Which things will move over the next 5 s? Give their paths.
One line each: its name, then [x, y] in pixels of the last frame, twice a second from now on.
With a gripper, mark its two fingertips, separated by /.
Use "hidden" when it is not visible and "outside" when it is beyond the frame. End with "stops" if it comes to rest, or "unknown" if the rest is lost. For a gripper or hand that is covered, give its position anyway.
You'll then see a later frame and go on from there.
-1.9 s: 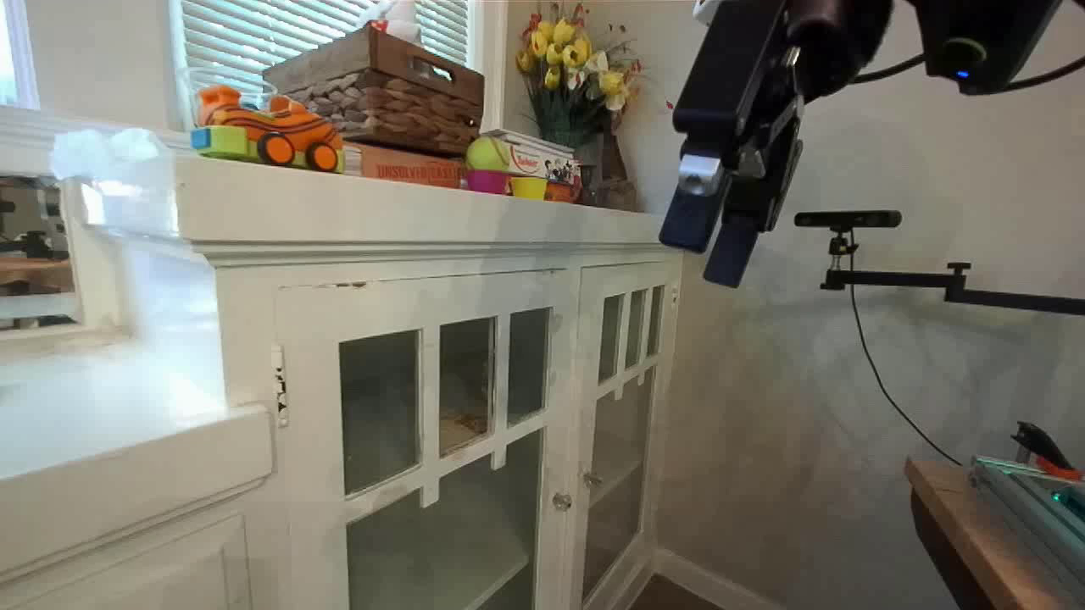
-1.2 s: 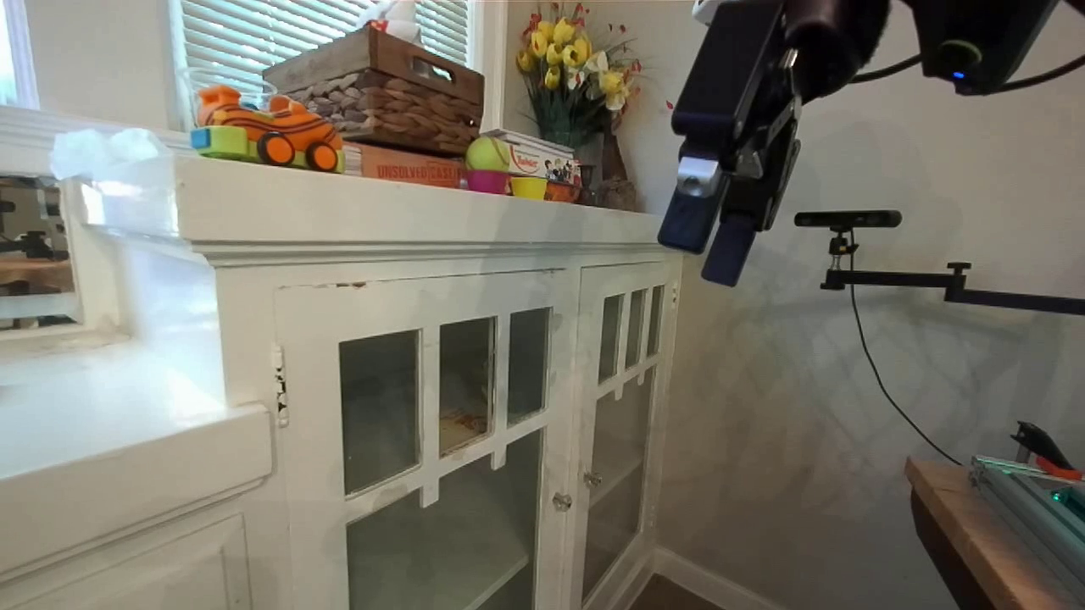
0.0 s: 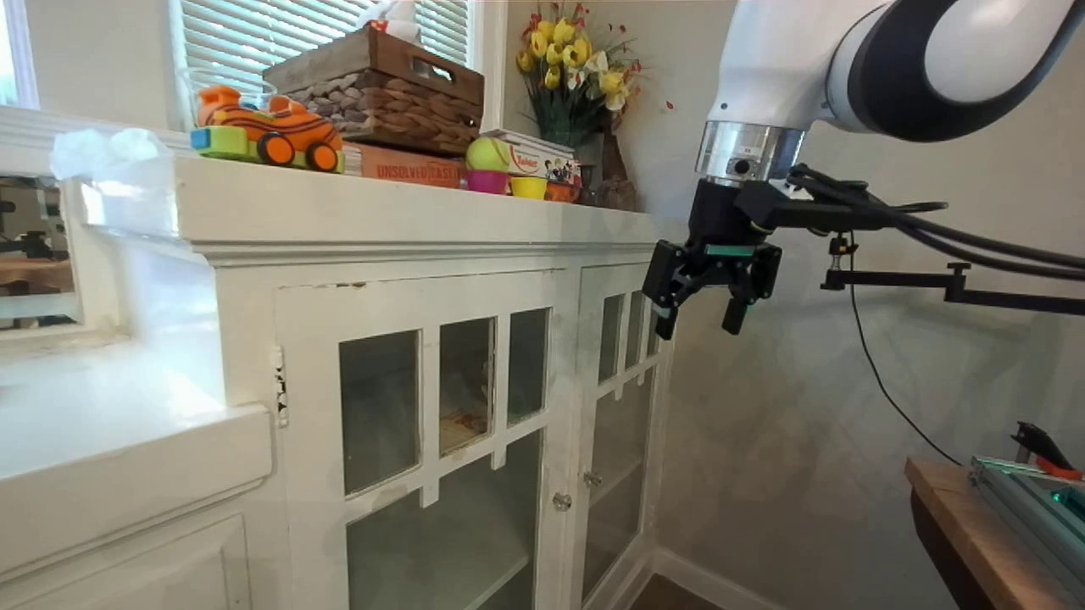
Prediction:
gripper: [725, 331]/[664, 335] [733, 333]/[672, 341] [774, 369]/[723, 387] [795, 397]/[743, 416] [793, 395]/[741, 415] [763, 419]/[719, 432] [741, 437]/[704, 451] [730, 422]/[692, 437] [713, 422]/[677, 435] [688, 431]/[657, 444] [660, 434]/[634, 449]

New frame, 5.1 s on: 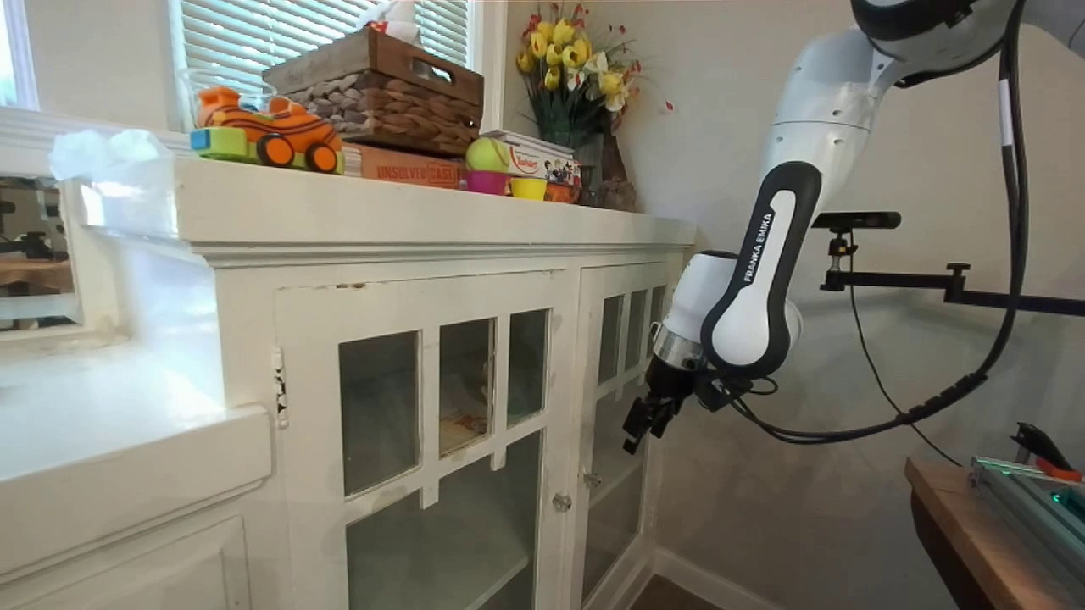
gripper: [655, 435]/[630, 451] [643, 445]/[620, 461] [631, 455]/[609, 473] [626, 461]/[604, 479] [627, 460]/[605, 479] [615, 473]/[592, 494] [606, 483]/[582, 504] [597, 491]/[573, 512] [589, 501]/[571, 517] [581, 509]/[575, 515] [585, 501]/[567, 517]

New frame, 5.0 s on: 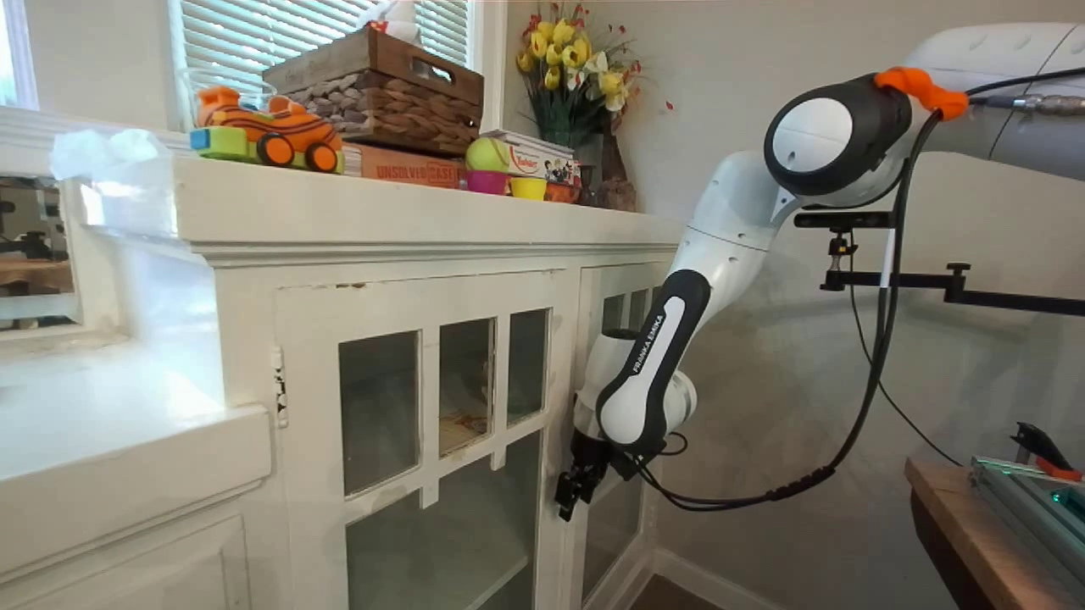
gripper: [585, 501]/[567, 517] [585, 496]/[560, 518] [577, 504]/[562, 517] [571, 508]/[562, 516] [571, 508]/[562, 517] [574, 510]/[565, 518] [592, 522]/[587, 532] [617, 534]/[614, 546] [614, 521]/[609, 548] [608, 516]/[598, 548] [613, 511]/[600, 542]

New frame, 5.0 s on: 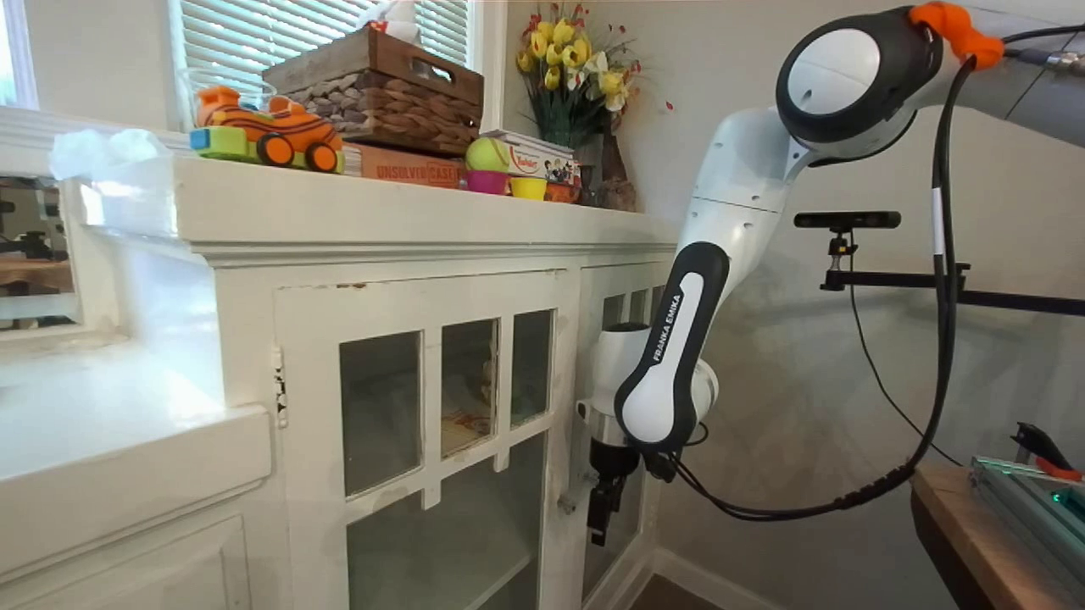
gripper: [613, 511]/[600, 542] [613, 504]/[590, 533] [610, 510]/[583, 538] [599, 512]/[571, 538] [589, 509]/[560, 534] [585, 508]/[556, 532] [575, 511]/[556, 525] [577, 503]/[553, 521] [576, 498]/[552, 515] [568, 504]/[557, 512] [571, 506]/[560, 514]

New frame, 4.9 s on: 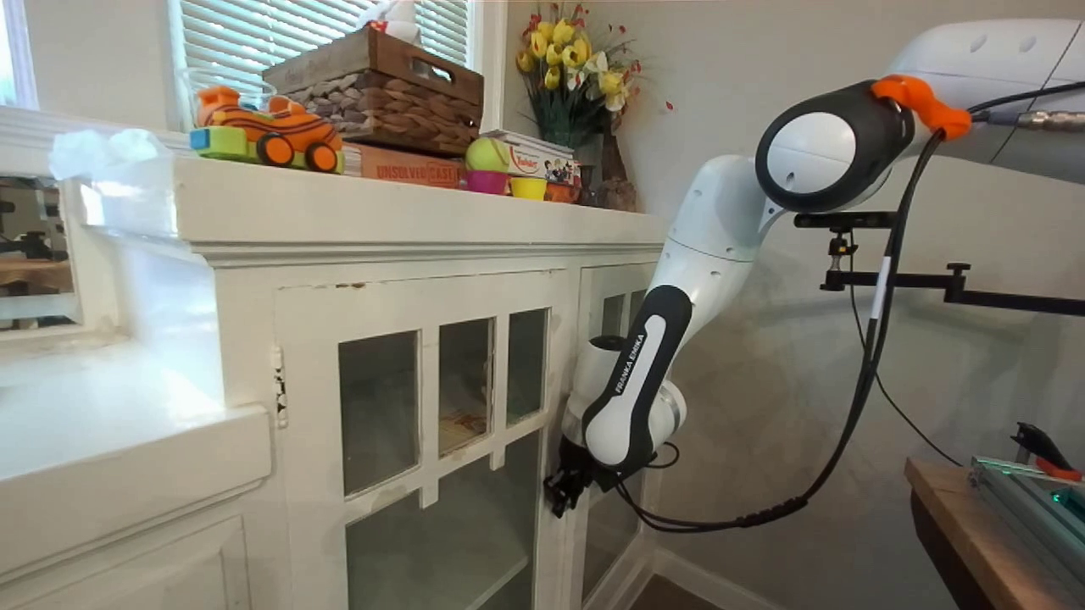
white glass-paned cabinet door: [424, 451] [427, 452] [434, 454] [440, 456] [444, 456] [446, 456] [451, 458] [461, 460] [471, 462] [478, 463] [481, 464]
gripper: [569, 505]/[559, 513] [578, 511]/[567, 519] [590, 518]/[581, 529] [606, 528]/[601, 543] [616, 535]/[612, 551] [619, 537]/[615, 553] [628, 545]/[626, 563] [649, 566]/[649, 585] [665, 585]/[667, 606] [681, 607]/outside outside

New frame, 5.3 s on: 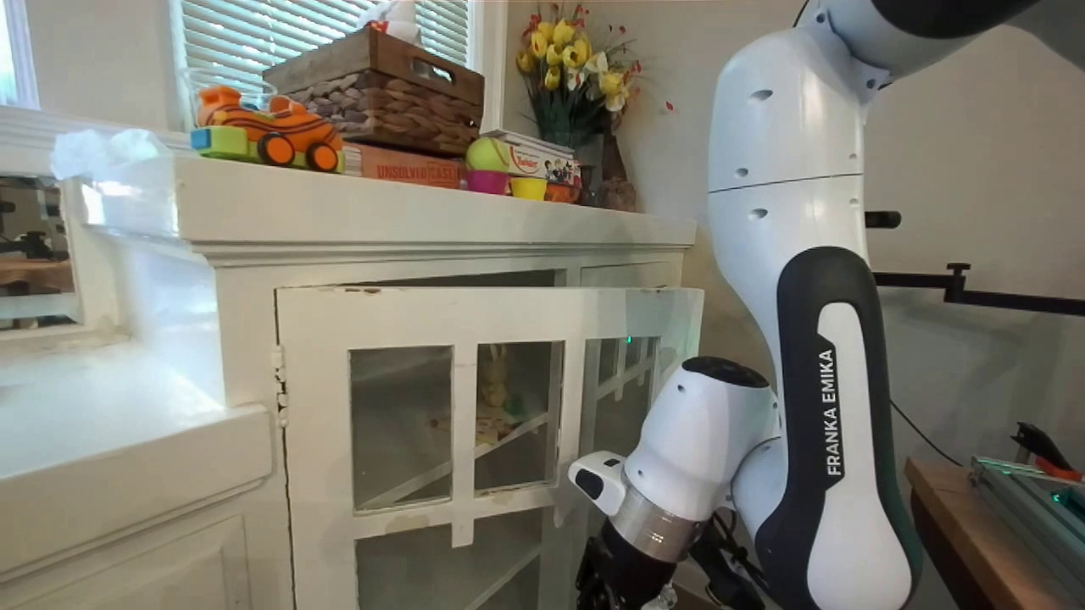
gripper: outside [590, 596]/outside [626, 562]/outside [643, 563]/outside [646, 563]/outside [661, 596]/outside [691, 576]/outside [736, 597]/outside [770, 564]/outside [797, 516]/[808, 570] [799, 471]/[798, 517]

